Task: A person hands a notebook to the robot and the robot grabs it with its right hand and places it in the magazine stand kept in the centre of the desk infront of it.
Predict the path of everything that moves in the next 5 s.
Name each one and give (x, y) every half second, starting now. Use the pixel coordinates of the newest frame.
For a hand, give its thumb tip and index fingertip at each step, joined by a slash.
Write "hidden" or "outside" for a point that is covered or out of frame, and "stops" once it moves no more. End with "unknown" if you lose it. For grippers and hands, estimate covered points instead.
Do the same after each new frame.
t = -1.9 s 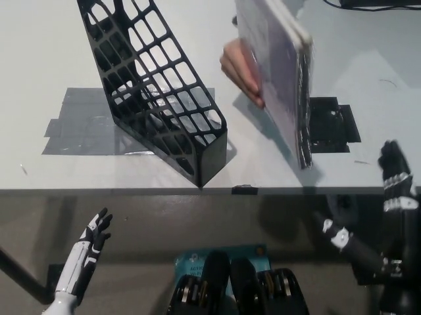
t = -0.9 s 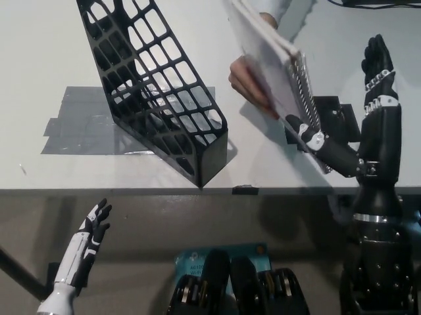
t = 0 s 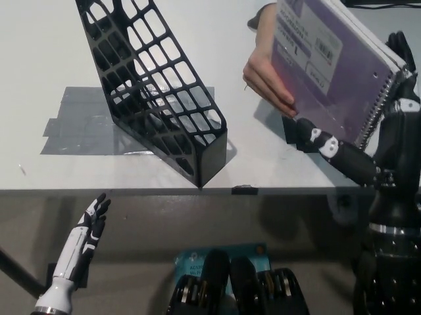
purple spiral notebook: (332, 71) (313, 74) (300, 73) (289, 73) (277, 75) (276, 62) (284, 34) (273, 25) (234, 27) (222, 19) (250, 4)
left robot hand: (105, 217)/(105, 194) (106, 212)/(106, 190) (106, 210)/(106, 187) (107, 210)/(106, 186) (106, 208)/(106, 186) (107, 207)/(106, 184) stops
right robot hand: (298, 122)/(401, 32) (278, 98)/(365, 11) (268, 93)/(343, 12) (259, 91)/(317, 40) (253, 88)/(299, 55) (273, 59)/(312, 38) (313, 8)/(349, 1) (308, 0)/(341, 0) (261, 0)/(298, 0) (249, 0)/(284, 0) (293, 0)/(326, 0)
human hand: (306, 75)/(293, 102) (286, 74)/(274, 101) (276, 75)/(263, 102) (268, 75)/(259, 101) (256, 78)/(244, 105) outside outside outside outside outside outside

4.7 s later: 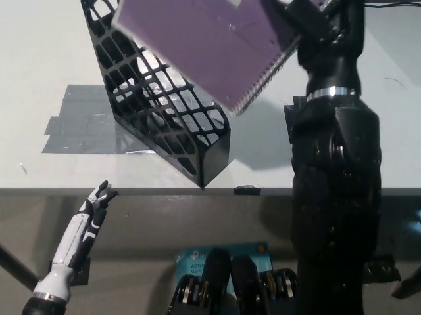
purple spiral notebook: (226, 9) (265, 1) (245, 2) (222, 6) (212, 13) (186, 34) (171, 44) (143, 84) (144, 82) (143, 82) (137, 83)
left robot hand: (107, 205)/(107, 181) (107, 205)/(107, 181) (108, 206)/(108, 182) (110, 207)/(108, 183) (111, 207)/(109, 182) (111, 205)/(110, 182) (111, 205)/(110, 181) (111, 203)/(109, 180) (120, 195)/(110, 173) (121, 197)/(111, 175) (116, 219)/(114, 195)
right robot hand: (264, 0)/(296, 0) (312, 0)/(345, 0) (289, 0)/(322, 0) (256, 0)/(288, 0) (239, 0)/(274, 0) (192, 0)/(234, 0) (172, 0)/(217, 0) (134, 22)/(212, 0) (178, 4)/(266, 0) (285, 35)/(379, 12) (313, 193)/(394, 87)

